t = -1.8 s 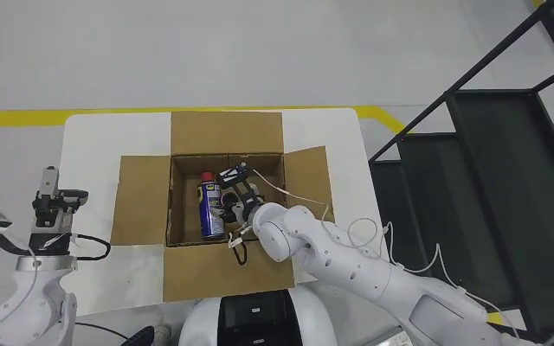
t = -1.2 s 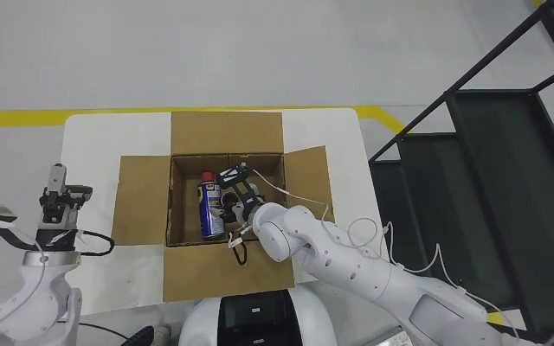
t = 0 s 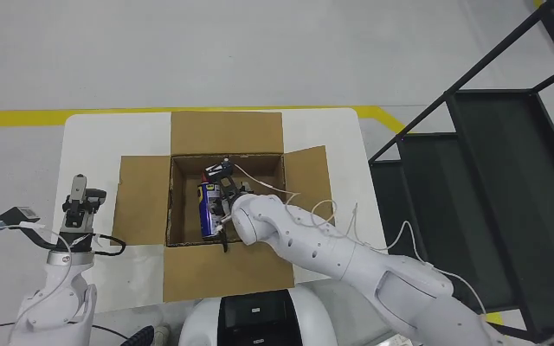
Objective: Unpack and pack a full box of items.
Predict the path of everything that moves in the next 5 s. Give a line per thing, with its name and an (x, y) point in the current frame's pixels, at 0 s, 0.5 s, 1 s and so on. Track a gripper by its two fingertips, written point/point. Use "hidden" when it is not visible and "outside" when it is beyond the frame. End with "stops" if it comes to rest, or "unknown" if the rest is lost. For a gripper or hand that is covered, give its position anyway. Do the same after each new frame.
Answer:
blue WD-40 spray can: (210, 206) (210, 206) (210, 206) (209, 206) (206, 208) (206, 208) (205, 208) (210, 207) (221, 204) (225, 202) (225, 202)
small gray cylinder with black top: hidden hidden hidden hidden hidden hidden (238, 197) (246, 198) (253, 197) (278, 191) (318, 183)
robot's right gripper: (204, 207)/(247, 188) (206, 207)/(248, 190) (212, 204)/(249, 191) (215, 203)/(251, 191) (214, 204)/(248, 192) (218, 200)/(236, 193) (220, 193)/(239, 185) (244, 185)/(265, 174) (244, 185)/(264, 174) (284, 171)/(306, 163) (350, 158)/(372, 157)

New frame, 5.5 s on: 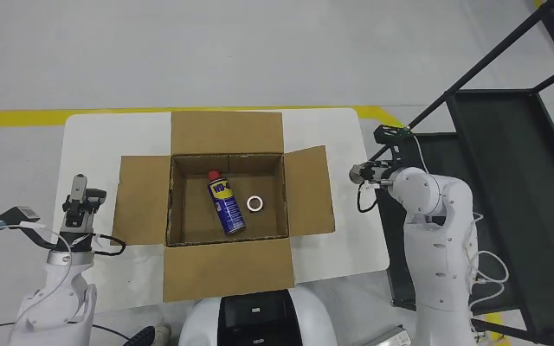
small gray cylinder with black top: (358, 174) (354, 180) (350, 186) (350, 186) (350, 186) (350, 186) hidden (350, 186) stops
robot's right gripper: (354, 167)/(372, 169) (347, 175)/(364, 177) (342, 179)/(358, 182) (338, 178)/(362, 184) (345, 165)/(386, 177) (322, 156)/(372, 153) (239, 197)/(290, 171) (208, 211)/(257, 189) (208, 210)/(257, 188) (197, 218)/(242, 194) (198, 215)/(241, 194)

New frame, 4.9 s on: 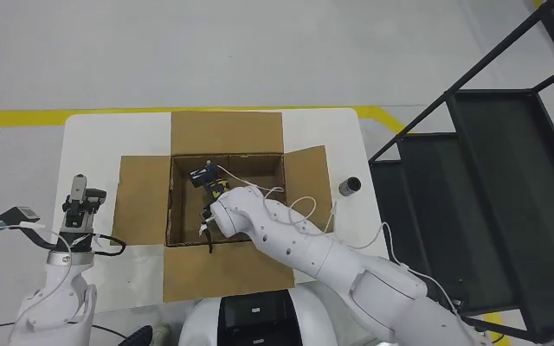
blue WD-40 spray can: (225, 202) (225, 202) (225, 198) (232, 188) (261, 170) (262, 173) (310, 169) (358, 164) (396, 162) (396, 172) (394, 195)
robot's right gripper: (197, 216)/(240, 194) (201, 216)/(242, 195) (214, 204)/(234, 195) (221, 194)/(243, 184) (249, 172)/(271, 163) (250, 178)/(271, 167) (276, 163)/(295, 153) (383, 155)/(395, 154) (388, 158)/(400, 159) (384, 171)/(399, 170) (379, 195)/(399, 194)

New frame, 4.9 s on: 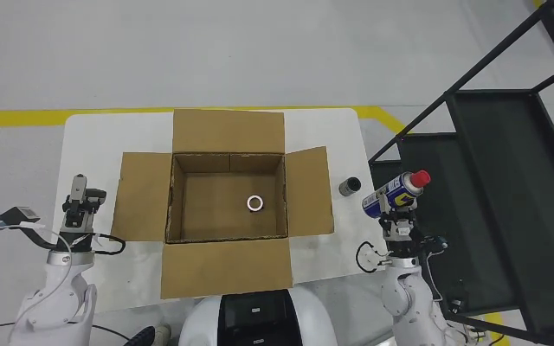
blue WD-40 spray can: (395, 195) (390, 198) (378, 205) (367, 202) (363, 199) stops
robot's right gripper: (383, 192)/(403, 191) (378, 196)/(398, 195) (367, 202)/(388, 199) (355, 204)/(375, 200) (352, 198)/(372, 195) (349, 199)/(371, 196) (348, 211)/(390, 204) (354, 220)/(399, 202) (322, 221)/(360, 179) (255, 238)/(287, 186) (252, 238)/(285, 186)

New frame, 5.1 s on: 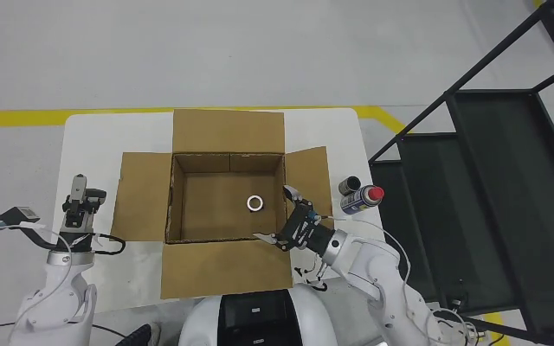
robot's right gripper: (252, 238)/(285, 186) (252, 238)/(285, 186) (236, 227)/(263, 175) (242, 225)/(263, 178) (244, 225)/(264, 179) (240, 220)/(261, 176) (249, 207)/(262, 183) (251, 206)/(262, 187) (251, 206)/(261, 189) (253, 199)/(254, 199) (250, 191)/(251, 190)

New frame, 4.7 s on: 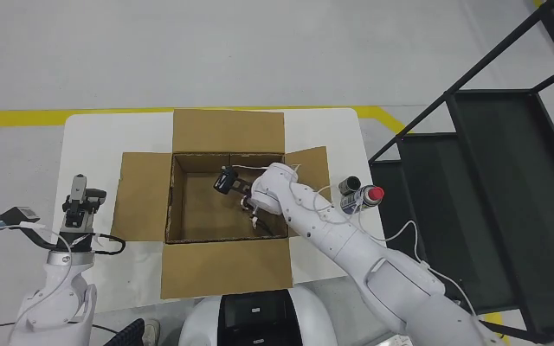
small white tape roll: (248, 203) (249, 193) (258, 194) (258, 194) (281, 197) (326, 210) (363, 220) (365, 224) (362, 240) (355, 240) (348, 241)
robot's right gripper: (250, 197)/(251, 197) (253, 186)/(253, 186) (262, 186)/(262, 186) (262, 186)/(262, 186) (290, 191)/(290, 190) (360, 208)/(361, 207) (364, 210)/(364, 210) (368, 215)/(369, 215) (366, 234)/(367, 233) (357, 237)/(357, 236) (352, 238)/(355, 235)

